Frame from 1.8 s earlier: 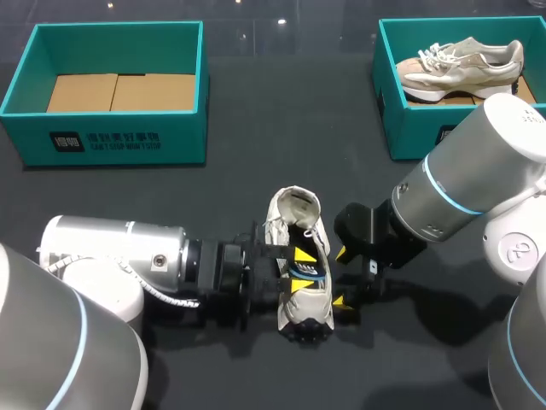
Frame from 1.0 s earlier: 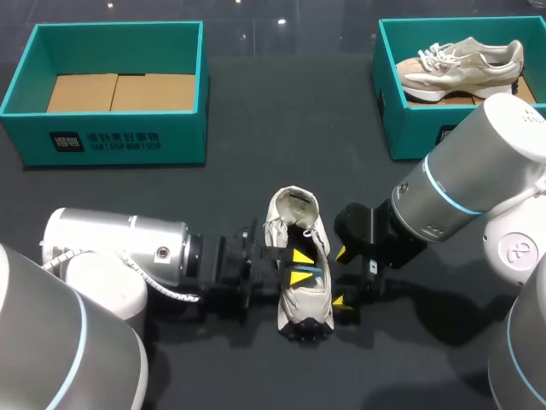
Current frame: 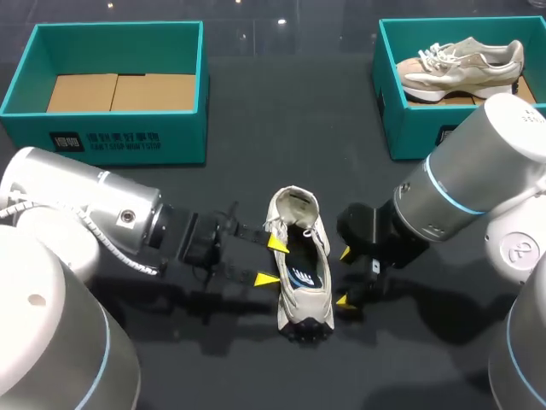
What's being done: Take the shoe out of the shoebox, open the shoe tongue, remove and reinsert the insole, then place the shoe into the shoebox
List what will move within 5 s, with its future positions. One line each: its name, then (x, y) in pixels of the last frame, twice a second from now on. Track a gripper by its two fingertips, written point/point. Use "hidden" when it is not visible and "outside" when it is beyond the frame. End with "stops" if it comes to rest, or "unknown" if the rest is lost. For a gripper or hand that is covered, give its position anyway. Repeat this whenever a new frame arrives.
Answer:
robot's left gripper: (286, 256)/(279, 278) (267, 241)/(257, 261) (243, 228)/(243, 228) (246, 235)/(246, 235) (266, 226)/(266, 226) (280, 238)/(280, 238) (291, 252)/(291, 252) (293, 264)/(293, 264) (288, 280)/(288, 280) (295, 283)/(295, 283) (297, 294)/(297, 294)
robot's right gripper: (342, 305)/(345, 266) (387, 294)/(391, 255) (414, 283)/(419, 245) (435, 281)/(441, 243) (455, 278)/(464, 241) stops

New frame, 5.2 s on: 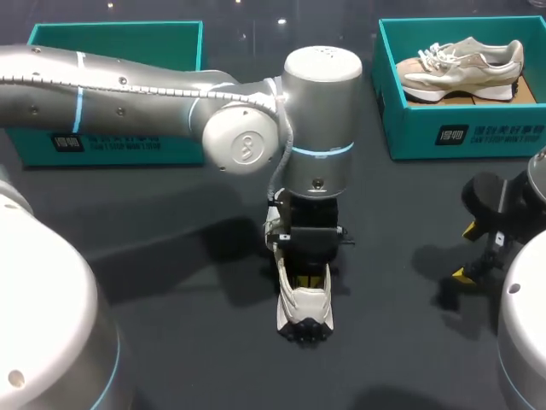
robot's left gripper: (308, 287)/(308, 287) (296, 297)/(296, 297) (314, 285)/(313, 285) (308, 299)/(308, 299) (307, 270)/(307, 270) (299, 261)/(299, 261) (313, 260)/(292, 264) (327, 251)/(280, 256) (324, 232)/(277, 237) (323, 210)/(277, 217) (311, 175)/(274, 183)

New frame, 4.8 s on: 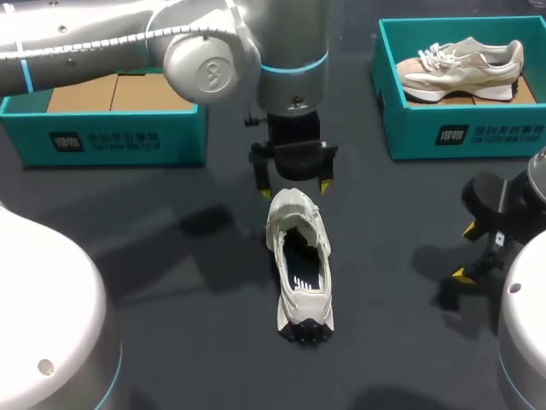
robot's left gripper: (318, 189)/(272, 197) (305, 174)/(283, 177) (306, 198)/(287, 201) (303, 238)/(289, 239) (305, 243)/(290, 245) (317, 257)/(302, 260) (322, 241)/(286, 255) (325, 232)/(284, 257) (310, 244)/(290, 285) (311, 266)/(301, 311) (311, 287)/(307, 333)

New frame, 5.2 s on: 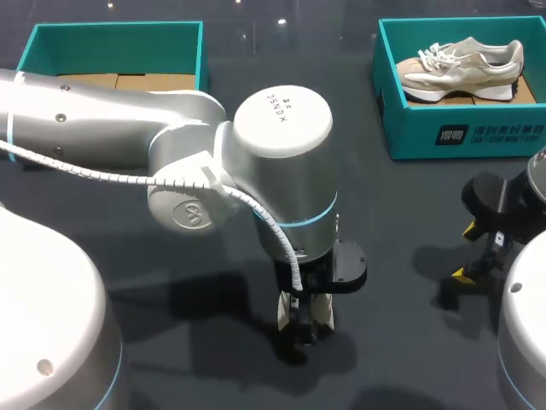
white sneaker with black logo: (300, 265) (300, 265) (300, 265) (299, 254) (299, 208) (273, 127) (235, 82) (195, 47) (149, 22) (96, 12) (73, 14)
robot's left gripper: (312, 294)/(311, 341) (314, 301)/(316, 347) (309, 313)/(312, 345) (307, 320)/(308, 327) (301, 273)/(301, 280) (262, 187)/(260, 193) (221, 100)/(218, 104) (186, 70)/(184, 73) (120, 46)/(117, 48) (55, 31)/(52, 34) (24, 39)/(18, 41)

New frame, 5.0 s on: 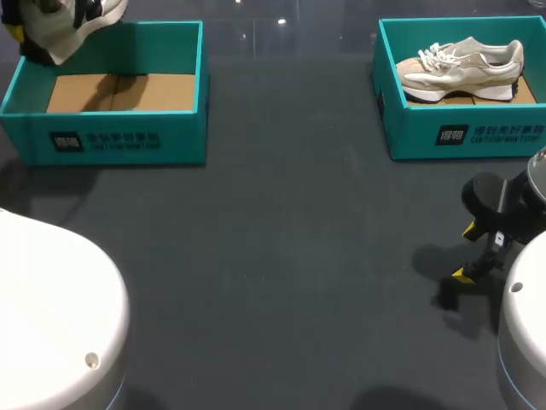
white sneaker with black logo: (73, 14) (79, 20) (85, 24) (91, 30) (93, 41) (92, 59) (99, 78) (105, 88) (119, 102) (122, 109) (121, 110)
robot's left gripper: (24, 39)/(18, 41) (14, 46)/(7, 47) (7, 26)/outside (17, 19)/(9, 17) (12, 28)/(5, 25) (17, 45)/(10, 43) (30, 73)/(23, 71) (34, 78)/(28, 75) (51, 98)/(45, 96) (55, 107)/(49, 106) (55, 116)/(45, 113)

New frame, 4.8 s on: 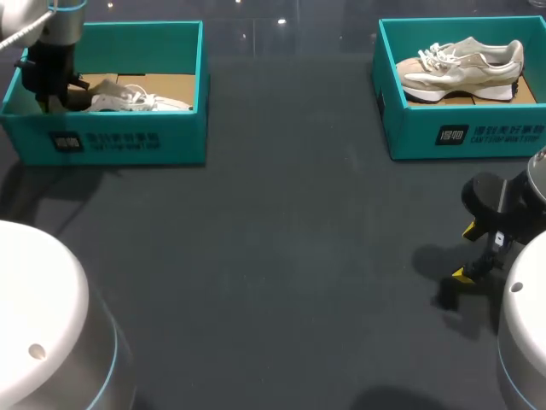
robot's left gripper: (54, 114)/(48, 112) (58, 117)/(39, 111) (66, 95)/(25, 86) (51, 71)/(5, 62) (43, 48)/outside stops
robot's right gripper: (457, 278)/(466, 241) (457, 278)/(466, 241) (457, 278)/(466, 241) (457, 278)/(466, 241) (457, 278)/(466, 241) (464, 231)/(483, 199) (485, 161)/(513, 136) (497, 143)/(533, 124) (519, 98)/outside (507, 74)/outside (482, 46)/(530, 36)

